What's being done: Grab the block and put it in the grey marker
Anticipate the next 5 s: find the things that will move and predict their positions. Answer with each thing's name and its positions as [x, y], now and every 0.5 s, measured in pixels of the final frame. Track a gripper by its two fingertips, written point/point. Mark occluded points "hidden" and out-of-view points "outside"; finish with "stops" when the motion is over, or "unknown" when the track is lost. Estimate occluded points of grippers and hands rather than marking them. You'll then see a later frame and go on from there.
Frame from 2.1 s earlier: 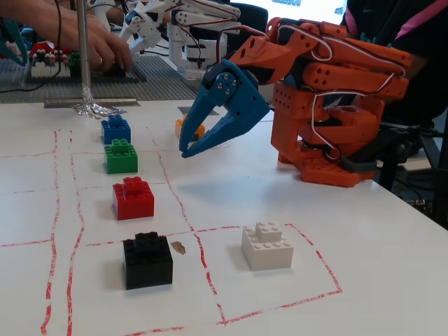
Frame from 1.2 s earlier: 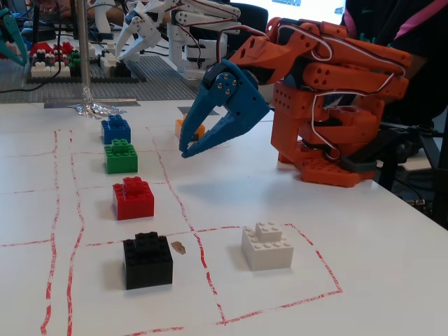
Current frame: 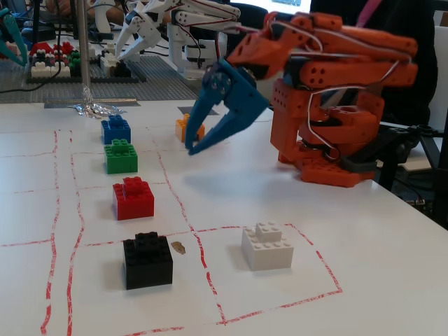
orange block: [190, 129] [190, 129] [190, 129] [190, 129] [190, 129] [190, 129] [186, 121] [181, 111] [179, 103] [187, 101] [195, 99]
gripper: [193, 155]/[193, 155] [190, 107]/[190, 107] [210, 98]/[210, 98] [208, 104]/[184, 98] [206, 118]/[183, 113] [202, 135]/[184, 129] [186, 141]/[175, 133] [183, 137]/[175, 133] [184, 113]/[165, 114] [214, 95]/[193, 96] [216, 99]/[197, 99]

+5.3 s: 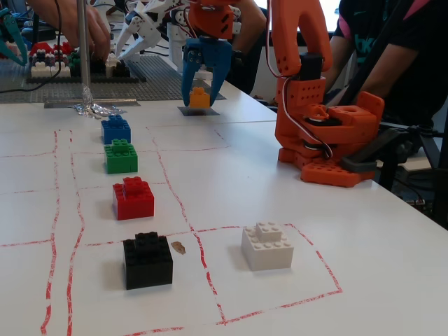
gripper: [211, 107]/[193, 106] [216, 105]/[198, 104] [224, 105]/[182, 106] [214, 76]/[192, 76] [200, 97]/[200, 97] [191, 134]/[191, 134] [195, 156]/[195, 156] [194, 159]/[194, 159] [194, 159]/[194, 159] [186, 155]/[186, 155] [186, 155]/[186, 155]

